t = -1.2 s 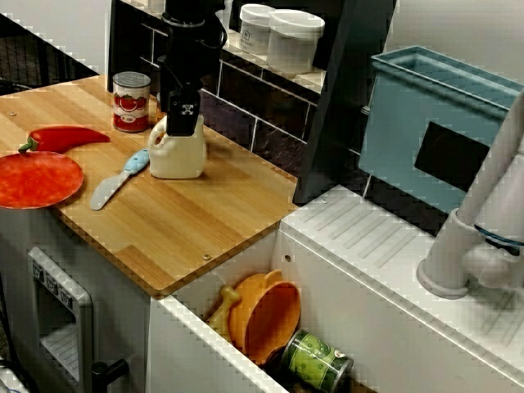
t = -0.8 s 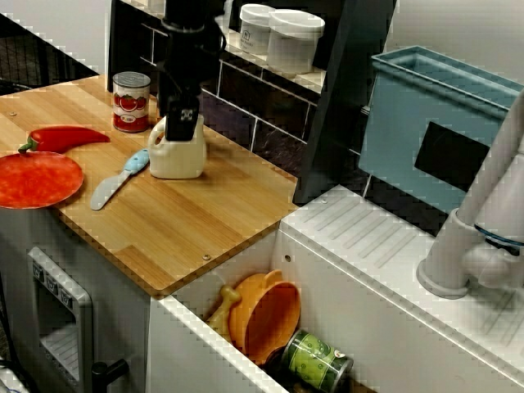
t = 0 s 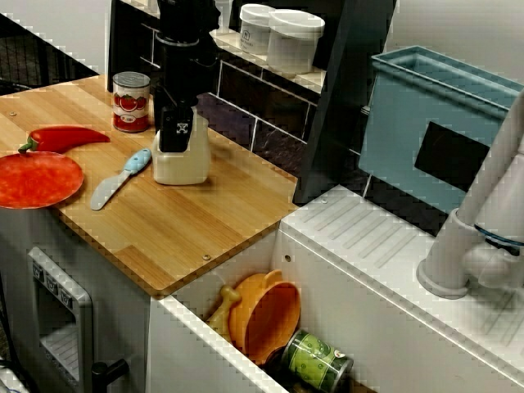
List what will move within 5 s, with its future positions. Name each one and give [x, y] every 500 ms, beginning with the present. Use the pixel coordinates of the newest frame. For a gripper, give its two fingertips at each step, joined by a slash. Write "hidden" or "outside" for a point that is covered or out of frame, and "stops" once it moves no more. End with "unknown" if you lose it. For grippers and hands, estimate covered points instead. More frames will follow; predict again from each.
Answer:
cream plastic jug: [181, 147] [211, 147] stops
black robot gripper: [173, 150]/[166, 127] [169, 147]/[165, 125] [161, 134]/[161, 112] [150, 138]/[148, 115] [157, 139]/[152, 116] [180, 139]/[170, 116] [163, 137]/[157, 115] [134, 132]/[132, 109] [129, 129]/[126, 107] stops

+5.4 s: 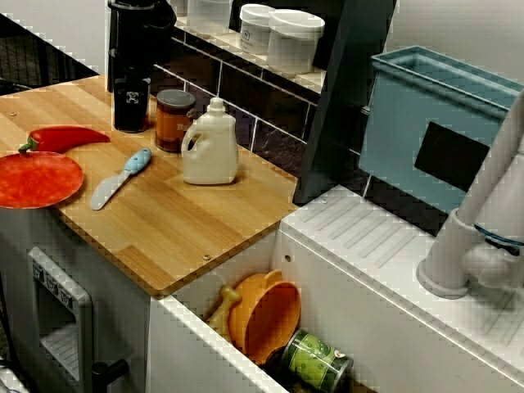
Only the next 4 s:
black robot gripper: [129, 129]/[126, 107] [158, 118]/[150, 97] [179, 106]/[169, 87] [157, 110]/[148, 89] [145, 95]/[125, 78] [162, 105]/[127, 89] [171, 122]/[136, 105] [171, 126]/[139, 108] [178, 136]/[144, 118]

